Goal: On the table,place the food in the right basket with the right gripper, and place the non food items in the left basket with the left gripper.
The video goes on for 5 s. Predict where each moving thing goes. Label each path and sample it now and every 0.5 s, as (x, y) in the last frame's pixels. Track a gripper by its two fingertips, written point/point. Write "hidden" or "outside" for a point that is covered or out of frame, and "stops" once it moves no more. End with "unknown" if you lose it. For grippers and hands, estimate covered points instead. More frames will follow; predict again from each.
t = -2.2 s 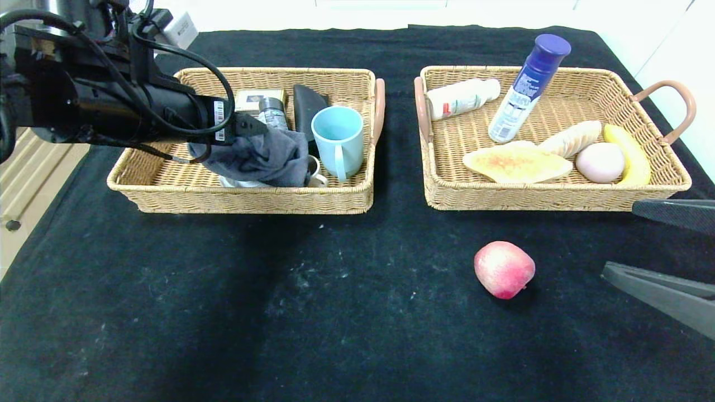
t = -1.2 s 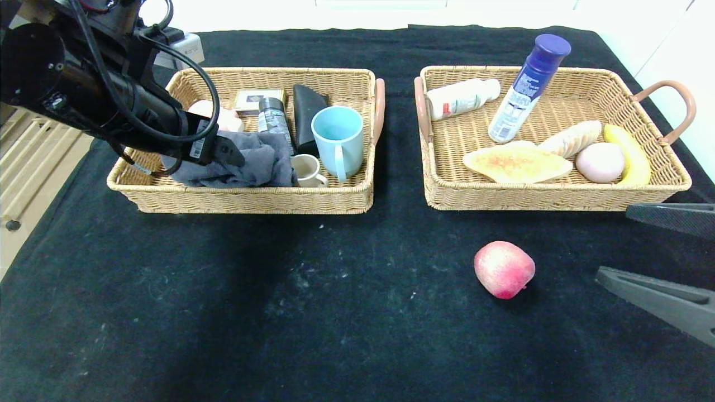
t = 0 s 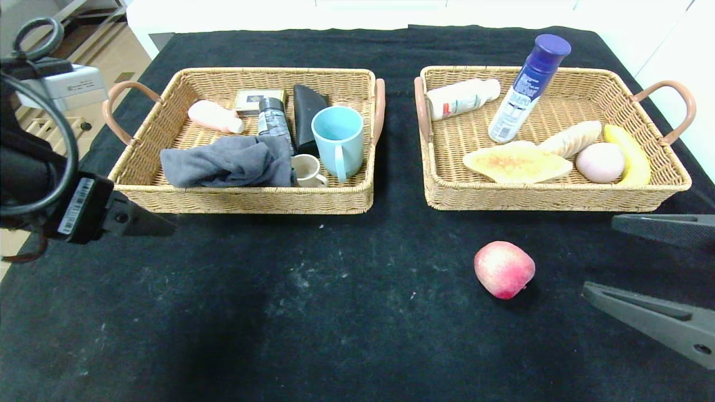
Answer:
red peach: (504, 269) (504, 269) (504, 269) (504, 269) (504, 269) (504, 269) (503, 270) (503, 270) (501, 270) (500, 267) (523, 223)
robot's left gripper: (91, 210)/(171, 229) (100, 250)/(175, 273) (164, 250)/(225, 285) (184, 252)/(239, 301) (182, 249)/(237, 301) (176, 247)/(231, 299) (175, 248)/(230, 302) (170, 246)/(225, 300) stops
robot's right gripper: (594, 298)/(614, 229) (591, 301)/(613, 231) (562, 315)/(590, 246) (532, 272)/(581, 228) (505, 256)/(576, 246) (478, 268)/(546, 265) (469, 276)/(535, 274) (474, 283)/(519, 280) (472, 286)/(517, 283) (470, 286)/(516, 281) (494, 243)/(541, 235)

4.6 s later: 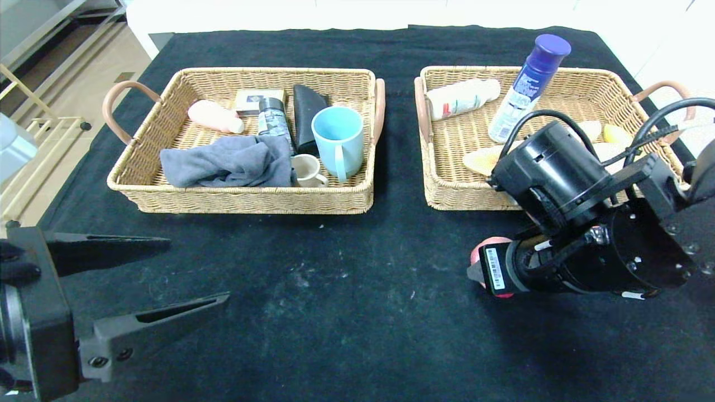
red peach: (499, 267) (529, 211) (541, 165) (544, 138) (543, 123) (540, 123) (535, 128) (532, 132) stops
robot's left gripper: (171, 245)/(225, 300) (169, 244)/(224, 298) (166, 242)/(221, 297) (165, 242)/(220, 298) (164, 242)/(219, 299) (167, 244)/(222, 301) (169, 244)/(223, 301) (169, 244)/(224, 301) (139, 232)/(199, 284) (20, 263)/(88, 317) outside
robot's right gripper: (473, 279)/(519, 274) (501, 228)/(549, 220) (518, 171)/(566, 168) (515, 137)/(560, 136) (517, 121)/(561, 124) (522, 119)/(569, 123) (516, 123)/(574, 127) (523, 137)/(587, 141) (539, 176)/(608, 172) (635, 229)/(707, 206) outside

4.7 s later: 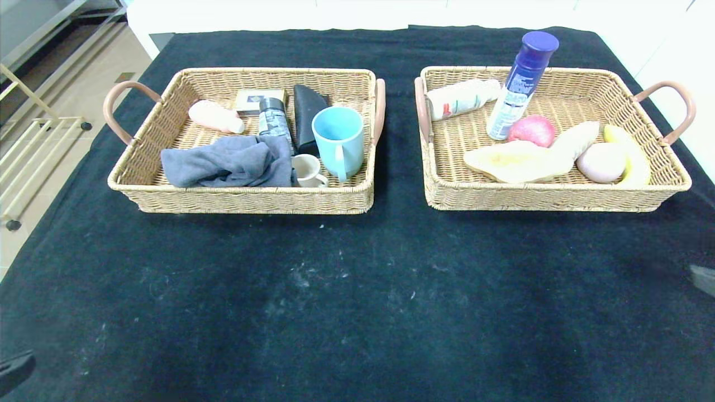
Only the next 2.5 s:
robot's left gripper: outside/(25, 360) outside outside outside outside outside
robot's right gripper: (698, 281)/outside outside outside outside outside outside

